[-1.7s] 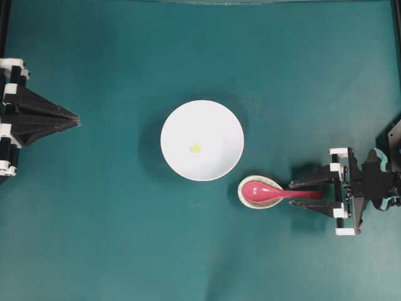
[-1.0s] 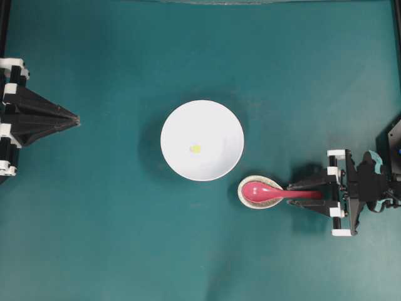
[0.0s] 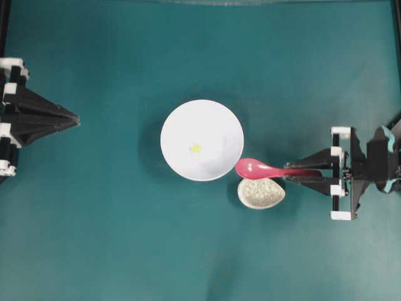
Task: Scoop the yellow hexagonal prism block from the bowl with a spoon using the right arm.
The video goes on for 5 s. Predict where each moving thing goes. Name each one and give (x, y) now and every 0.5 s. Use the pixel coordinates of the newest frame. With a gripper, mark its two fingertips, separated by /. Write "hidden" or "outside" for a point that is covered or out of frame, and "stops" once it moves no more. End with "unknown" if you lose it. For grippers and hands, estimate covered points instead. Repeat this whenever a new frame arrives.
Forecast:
red spoon: (276, 171) (262, 147) (248, 136) (241, 135) (236, 141) (230, 149) (221, 147) (209, 141) (203, 137) (196, 123) (204, 120)
yellow hexagonal block: (196, 149) (196, 149) (196, 149) (196, 149) (196, 149) (196, 149) (194, 145) (190, 133) (197, 139) (201, 144) (201, 144)
robot's right gripper: (292, 184)/(293, 161) (280, 158)/(281, 134) (266, 137)/(266, 114) (254, 134)/(254, 113) (244, 151)/(242, 130) (237, 154)/(236, 133) (226, 151)/(226, 130) (216, 146)/(216, 125) (208, 141)/(209, 119) (207, 132)/(207, 109) (216, 125)/(215, 100)

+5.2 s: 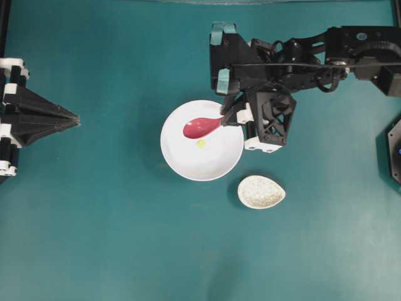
red spoon: (212, 124) (233, 125) (253, 127) (259, 129) (269, 134) (271, 135) (269, 132) (264, 131) (254, 133) (248, 133) (243, 134)
robot's right gripper: (224, 129)/(223, 104) (243, 131)/(243, 107) (266, 132)/(267, 109) (272, 134)/(273, 111) (282, 140)/(283, 117) (284, 141)/(285, 119) (281, 138)/(282, 116) (276, 137)/(278, 115) (261, 140)/(262, 118) (258, 139)/(260, 117) (253, 139)/(254, 117)

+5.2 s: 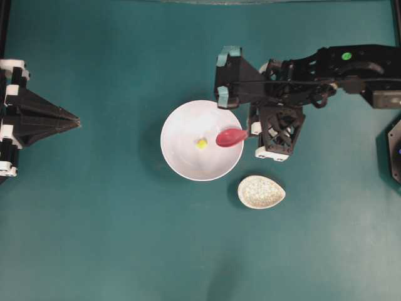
red spoon: (241, 135) (236, 137) (228, 140) (217, 138) (208, 136) (203, 134) (202, 134) (203, 131) (207, 125) (211, 117) (212, 113)
yellow hexagonal block: (201, 144) (201, 144) (198, 143) (188, 139) (179, 135) (174, 132) (180, 132) (184, 131) (188, 125) (191, 117) (192, 113)
robot's right gripper: (249, 140)/(251, 118) (242, 143)/(244, 122) (234, 147)/(236, 125) (225, 145)/(227, 124) (216, 143)/(218, 122) (214, 142)/(216, 121) (214, 142)/(216, 121) (215, 140)/(217, 119) (221, 134)/(222, 111) (228, 126)/(229, 101) (229, 122)/(230, 97)

